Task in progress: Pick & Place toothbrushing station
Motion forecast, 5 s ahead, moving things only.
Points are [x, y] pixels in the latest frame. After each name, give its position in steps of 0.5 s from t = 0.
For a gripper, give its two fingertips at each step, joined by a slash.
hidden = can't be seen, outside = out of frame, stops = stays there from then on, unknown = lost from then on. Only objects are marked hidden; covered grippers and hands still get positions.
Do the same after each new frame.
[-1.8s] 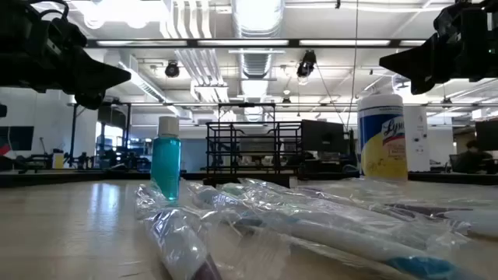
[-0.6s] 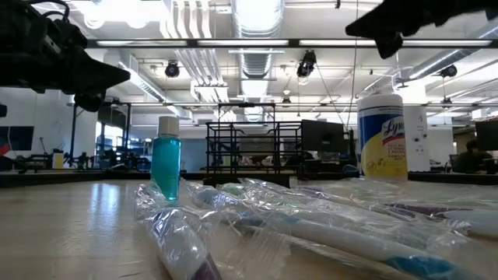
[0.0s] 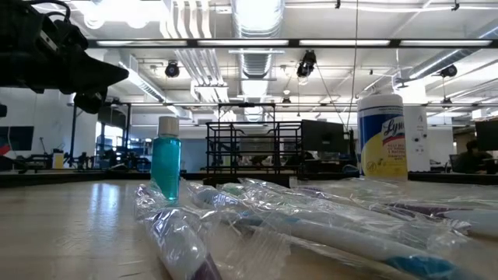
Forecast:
robot's right gripper: outside outside outside outside outside outside outside outside outside [424, 33]/[412, 50] [483, 124]/[422, 132]

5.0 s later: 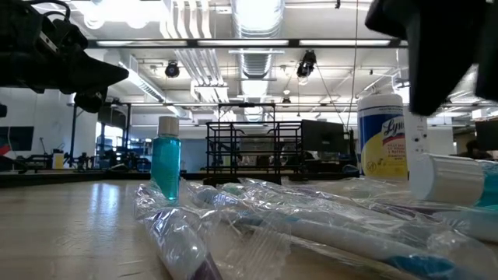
small teal mouthwash bottle: [479, 184] [479, 184] [474, 185] [463, 159] [434, 73] [409, 2] hidden hidden hidden hidden hidden
robot's left gripper: [123, 82]/[123, 82] [123, 82]/[123, 82] [124, 88]/[124, 87] [124, 88]/[124, 88] [124, 88]/[124, 88] [115, 68]/[114, 68] [119, 24]/[116, 22] [168, 20]/outside [214, 19]/outside [237, 5]/outside outside
robot's right gripper: [481, 114]/[420, 125] [474, 186]/[424, 176] [449, 188]/[411, 178] [455, 217]/[433, 210] [330, 43]/[325, 52] outside outside outside outside outside outside

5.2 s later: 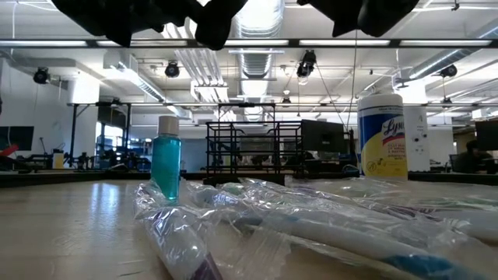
robot's left gripper: outside outside outside outside [246, 6]/outside [246, 15]/[242, 8] [246, 20]/[242, 13] [246, 25]/[243, 19] [245, 26]/[242, 19] [246, 26]/[243, 20] [247, 26]/[240, 13]

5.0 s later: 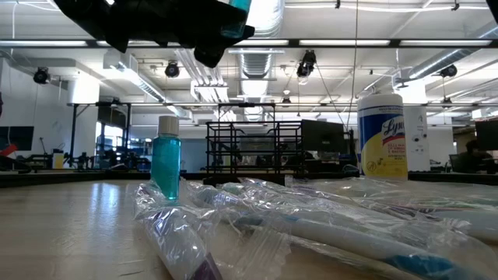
small teal mouthwash bottle: [239, 9] [243, 9] [243, 9] [243, 9] [244, 10] [246, 35] [249, 74] [249, 96] [248, 118] [248, 137] [248, 142]
robot's left gripper: [247, 26]/[240, 13] [212, 15]/outside [154, 30]/[147, 17] [128, 49]/[127, 49] [125, 73]/[125, 73] [125, 76]/[125, 75] [124, 83]/[123, 83] stops
robot's right gripper: outside outside outside outside outside [254, 28]/[254, 33] [248, 57]/[247, 60] [246, 82]/[244, 84] [245, 102]/[243, 104] [245, 121]/[243, 122] [245, 127]/[243, 128]

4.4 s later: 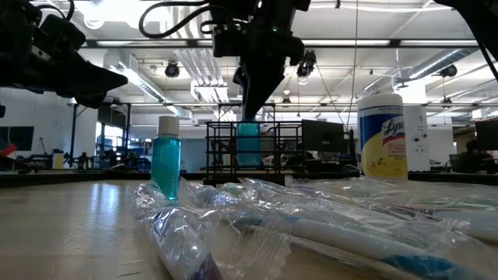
small teal mouthwash bottle: [248, 136] [248, 141] [248, 146] [247, 151] [245, 150] [243, 150] [239, 152] stops
robot's right gripper: [246, 119]/[244, 120] [243, 123]/[241, 125] [244, 126]/[242, 126] [245, 135]/[243, 136] [246, 137]/[242, 139] [243, 125]/[240, 127] [245, 122]/[241, 125] [245, 120]/[241, 123] [243, 112]/[240, 114] outside outside

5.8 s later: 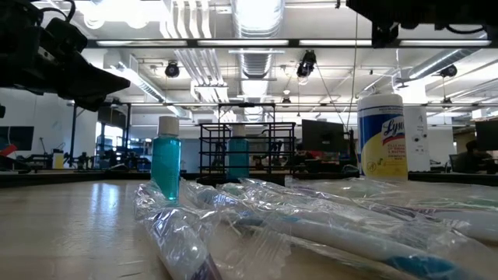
robot's left gripper: [125, 90]/[124, 89] [124, 95]/[123, 94] [123, 97]/[122, 96] [122, 97]/[122, 97] [122, 99]/[121, 98] [122, 99]/[121, 98] [122, 99]/[121, 98] [122, 97]/[122, 97] [123, 96]/[122, 96] [123, 99]/[122, 98] [123, 101]/[122, 100]
robot's right gripper: [347, 1]/[346, 3] [346, 18]/[345, 20] [326, 40]/[325, 41] [303, 52]/[302, 53] [299, 51]/[299, 52] [300, 51]/[299, 52] [300, 51]/[299, 52] [297, 45]/[296, 46] [248, 17]/[248, 19] [181, 10]/[180, 12] [166, 90]/[158, 93]

